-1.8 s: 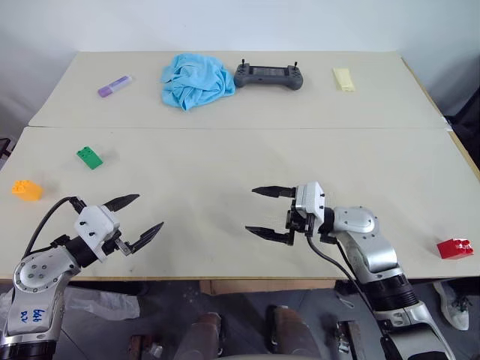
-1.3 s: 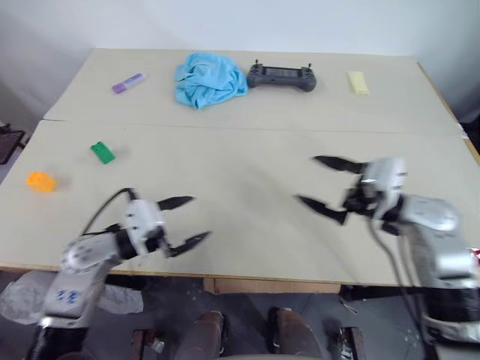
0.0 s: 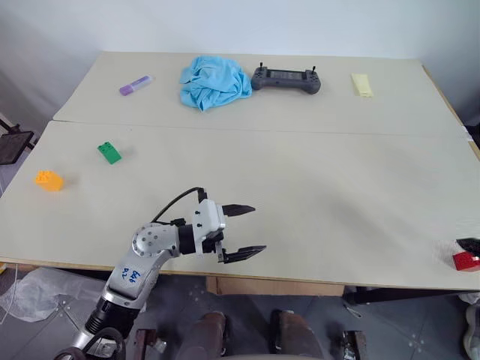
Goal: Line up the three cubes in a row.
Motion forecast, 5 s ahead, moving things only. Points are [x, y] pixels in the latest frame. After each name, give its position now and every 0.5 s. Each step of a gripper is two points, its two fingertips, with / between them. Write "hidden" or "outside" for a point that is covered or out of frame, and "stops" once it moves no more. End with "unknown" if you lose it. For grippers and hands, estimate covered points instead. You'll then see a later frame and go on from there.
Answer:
red toy brick: [467, 261] [450, 247] [434, 232] [395, 209] [275, 204] [257, 204] stops
green toy brick: [109, 153] [105, 155] [101, 156] [98, 157] [101, 153] [89, 158] [86, 159] [91, 158] [95, 157] hidden hidden
orange-yellow toy brick: [49, 181] [45, 183] [41, 186] [37, 187] [38, 183] [26, 191] [23, 193] [29, 191] hidden [30, 188] [30, 189]
left gripper: [256, 209]/[267, 246] [253, 207]/[265, 245] [250, 206]/[263, 244] [241, 202]/[254, 241] [201, 218]/[215, 253] [193, 214]/[208, 248] [172, 214]/[193, 245] [66, 255]/[103, 260] [36, 206]/[81, 201] [64, 160]/[99, 151] [80, 162]/[102, 152]
right gripper: [456, 240]/[473, 257] [444, 228]/[451, 242] [432, 215]/[430, 226] [391, 193]/[384, 206] [266, 192]/[269, 208] [247, 195]/[251, 210] [240, 158]/[243, 192] [273, 165]/[266, 202] [286, 169]/[275, 206] [282, 168]/[271, 205] [280, 168]/[268, 204]

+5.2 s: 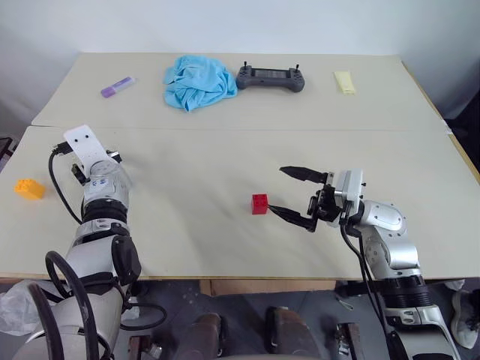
green toy brick: hidden hidden [185, 152] [220, 202] [222, 206] [220, 206] [225, 206] [223, 207] [217, 208] stops
left gripper: [84, 164]/[100, 155] [89, 155]/[104, 148] [180, 144]/[188, 158] [221, 192]/[221, 209] [209, 185]/[210, 209] [136, 194]/[142, 217] [23, 252]/[26, 254] [0, 199]/[3, 193] [5, 182]/[37, 174] [1, 174]/[36, 164] [7, 182]/[42, 173]
right gripper: [279, 169]/[267, 205] [280, 171]/[267, 207] [327, 182]/[314, 220] [341, 192]/[328, 229] [328, 192]/[317, 230] [301, 190]/[294, 230] [276, 178]/[270, 219] [266, 174]/[260, 216] [267, 173]/[259, 215] [269, 174]/[260, 214] [271, 176]/[261, 217]

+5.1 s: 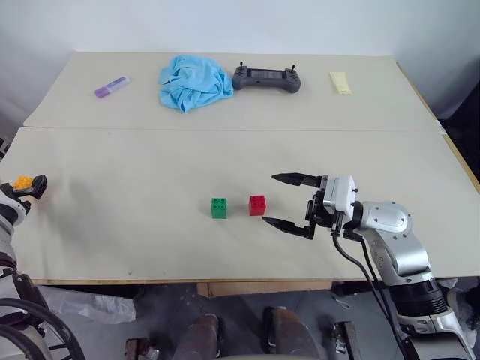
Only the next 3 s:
orange-yellow toy brick: [28, 186] [36, 186] [100, 193] [177, 200] [191, 202] [186, 204] [183, 205]
left gripper: [9, 184]/[44, 176] [24, 191]/[48, 187] [91, 192]/[108, 197] [175, 193]/[180, 208] [189, 194]/[192, 212] [181, 190]/[183, 213] [173, 183]/[174, 214]
right gripper: [271, 177]/[262, 218] [273, 175]/[263, 216] [287, 179]/[276, 219] [305, 183]/[292, 223] [309, 185]/[296, 226] [309, 189]/[297, 229] [310, 189]/[299, 229]

